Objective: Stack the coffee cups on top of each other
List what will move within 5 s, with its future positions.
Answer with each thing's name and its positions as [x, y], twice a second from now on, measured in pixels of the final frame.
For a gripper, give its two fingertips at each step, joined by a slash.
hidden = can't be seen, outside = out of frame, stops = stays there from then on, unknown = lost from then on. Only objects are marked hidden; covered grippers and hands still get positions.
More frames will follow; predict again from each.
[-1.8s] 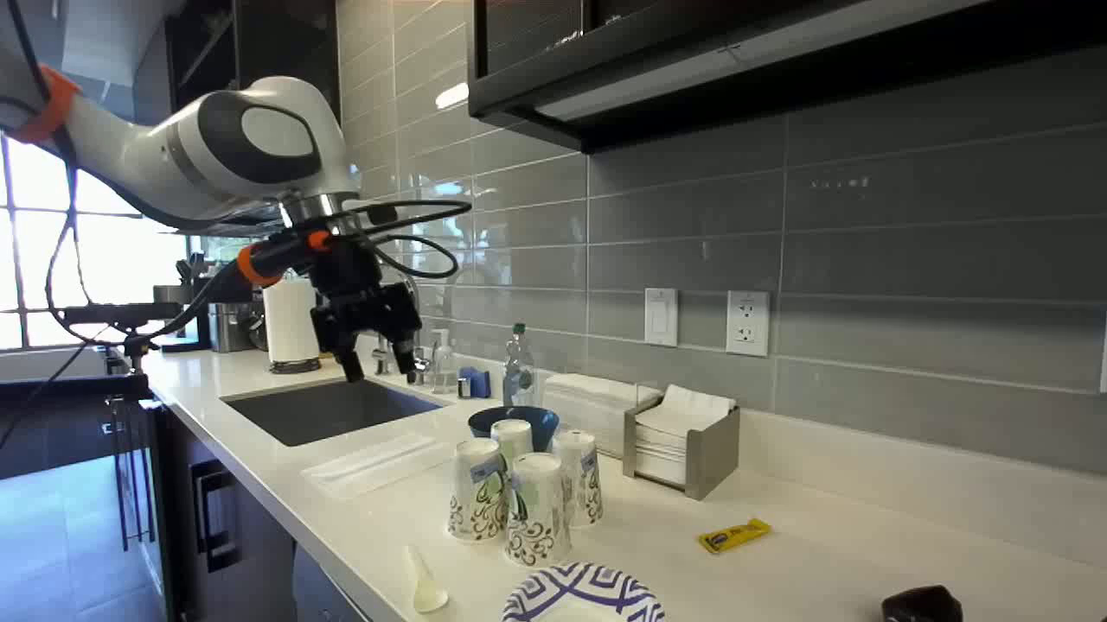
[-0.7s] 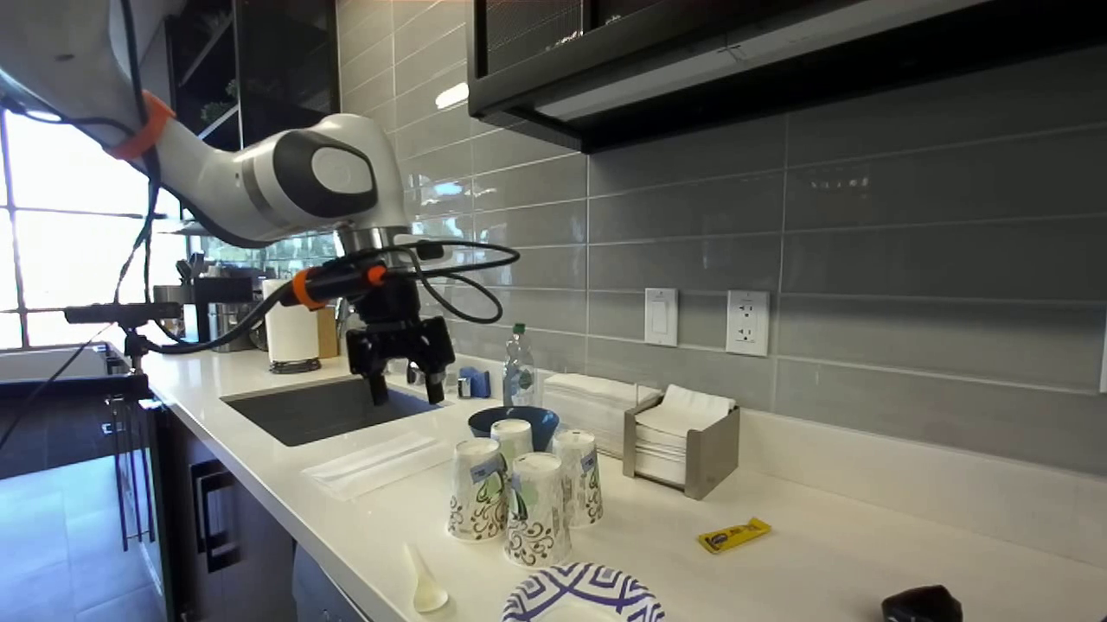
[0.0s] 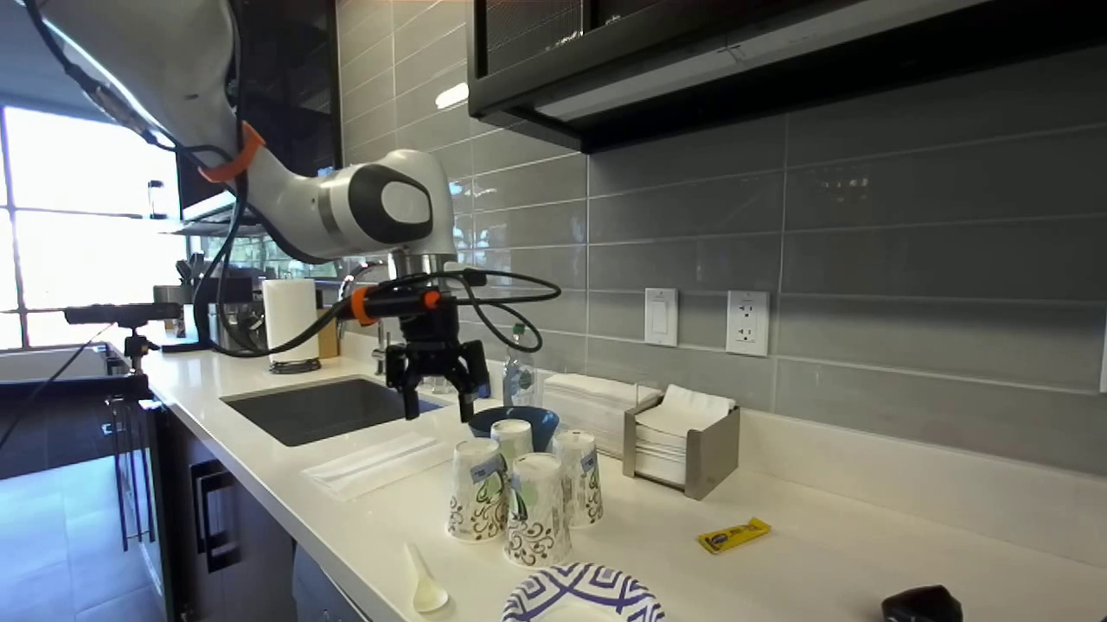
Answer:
patterned paper coffee cup: [477, 489] [477, 489] [477, 489] [477, 489] [477, 489] [475, 489] [475, 454] [477, 410] [511, 387] [538, 408] [543, 414]
gripper: [466, 420]/[416, 418] [480, 434]/[429, 430] [488, 438]/[437, 433] [490, 446]/[440, 441] [495, 452]/[445, 446] [493, 460]/[458, 455] [488, 448]/[454, 444] [486, 380]/[450, 384] [524, 342]/[487, 352] [552, 368]/[515, 375] [557, 377]/[519, 383]

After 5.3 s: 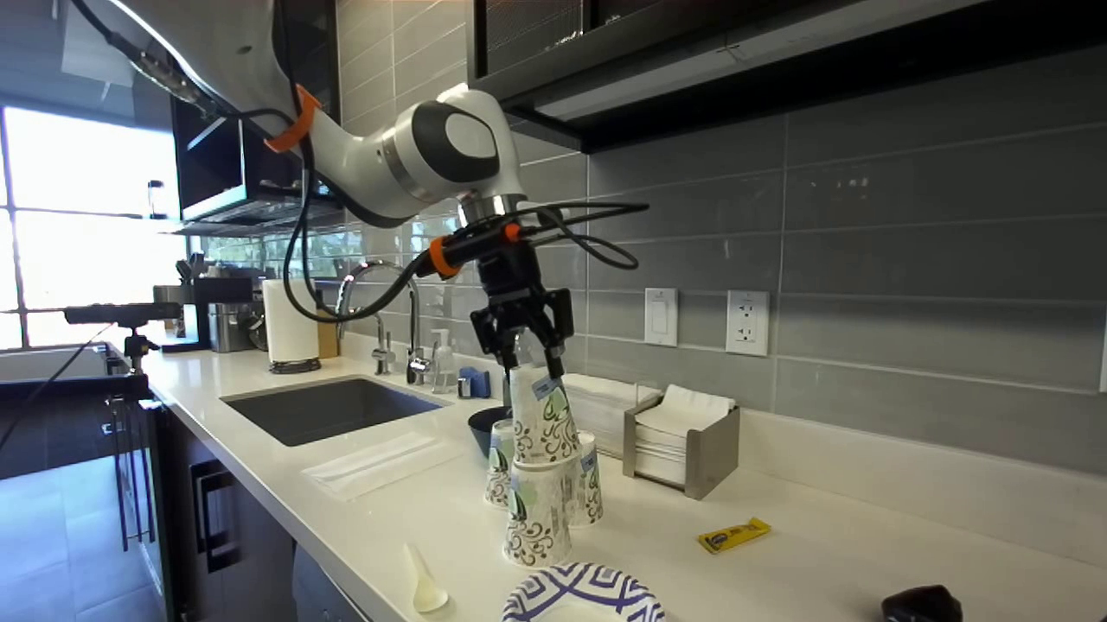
patterned paper coffee cup: [543, 415] [537, 419] [529, 425] [530, 460] [534, 501] stops
patterned paper coffee cup: [576, 479] [576, 479] [576, 479] [576, 479] [576, 479] [576, 479] [576, 479] [576, 479] [575, 473] [572, 454] [563, 418]
gripper: [556, 377]/[519, 383] [550, 378]/[513, 384] [543, 378]/[505, 384] [543, 389]/[505, 395] [556, 379]/[502, 387] [575, 386]/[519, 392] [589, 416]/[533, 419] [600, 433]/[543, 434] [594, 447]/[552, 446] [589, 441]/[551, 441] [581, 382]/[544, 390]

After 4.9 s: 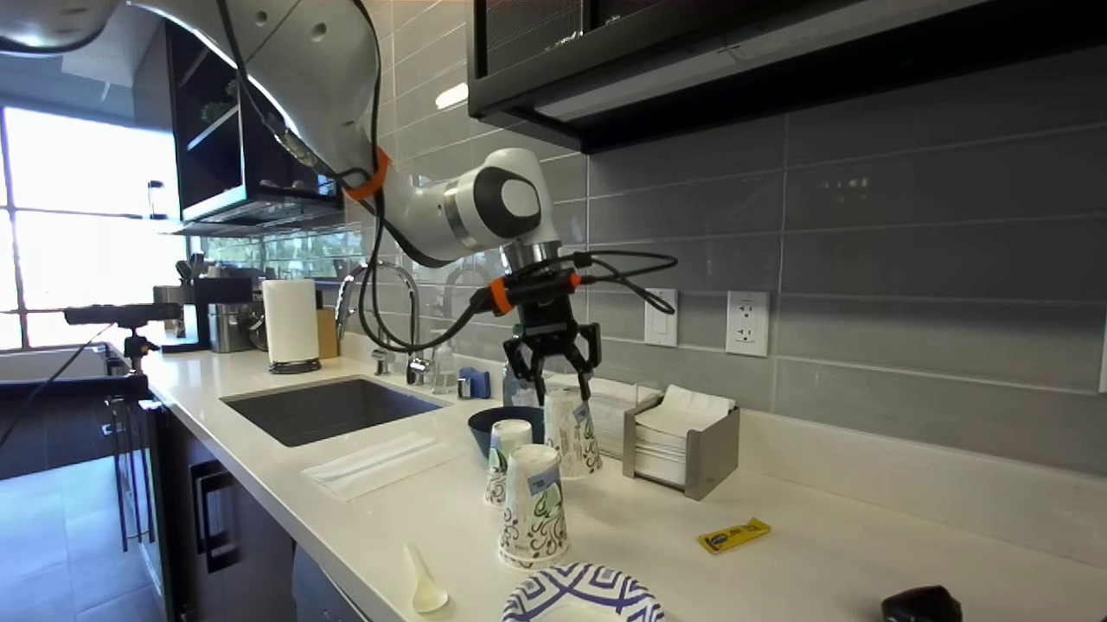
patterned paper coffee cup: [571, 432] [541, 383] [514, 373] [515, 389] [513, 418] [511, 446] [510, 456] [509, 456] [506, 456] [503, 450] [503, 420]
patterned paper coffee cup: [510, 463] [510, 463] [510, 463] [510, 463] [510, 463] [510, 463] [510, 463] [509, 464] [506, 465] [503, 458] [503, 429]
gripper: [585, 401]/[548, 406] [552, 343]/[516, 355] [525, 336]/[489, 348] [527, 352]/[492, 362] [525, 358]/[489, 366] [535, 369]/[484, 378] [531, 402]/[480, 405] [533, 420]/[482, 420] [533, 433]/[485, 433] [524, 434]/[488, 433] [518, 394]/[480, 397]

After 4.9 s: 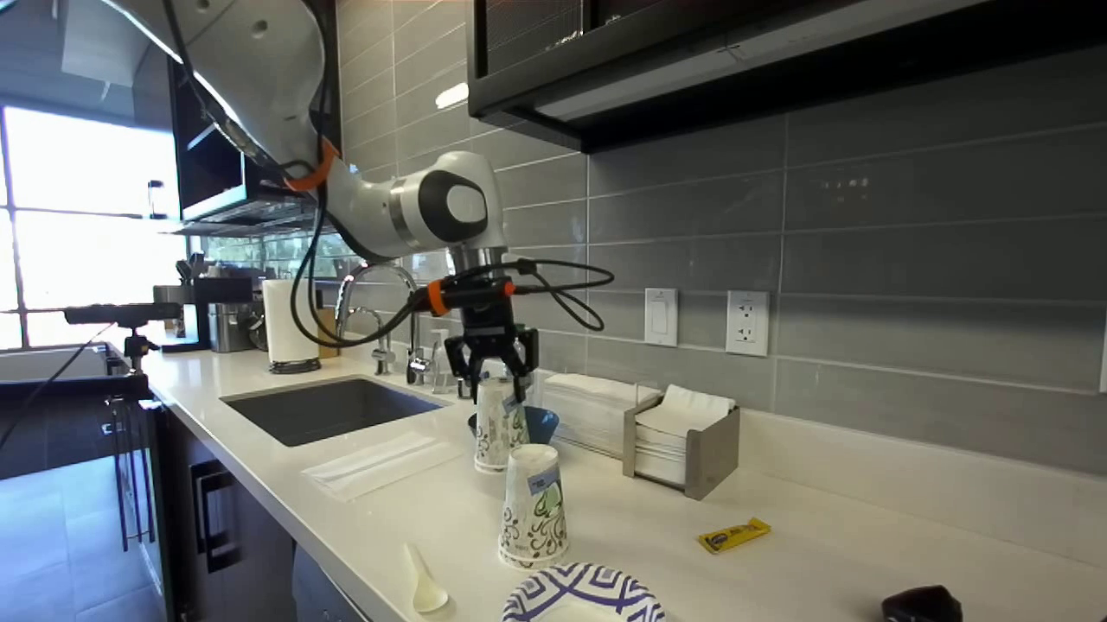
patterned paper coffee cup: [502, 422] [509, 408] [516, 394] [522, 386] [522, 398] [524, 413] [528, 427] [533, 441] [538, 454] [540, 461] [541, 466]
patterned paper coffee cup: [502, 430] [510, 417] [518, 404] [524, 396] [524, 408] [525, 422] [528, 436] [534, 449] [540, 463] [541, 470] [541, 475]
gripper: [520, 401]/[482, 403] [506, 336]/[468, 345] [521, 326]/[481, 336] [538, 355]/[498, 361] [537, 368]/[498, 372] [541, 381]/[501, 384] [543, 405]/[503, 407] [547, 432]/[507, 431] [557, 424]/[517, 423] [563, 409]/[509, 408] [535, 380]/[483, 383]

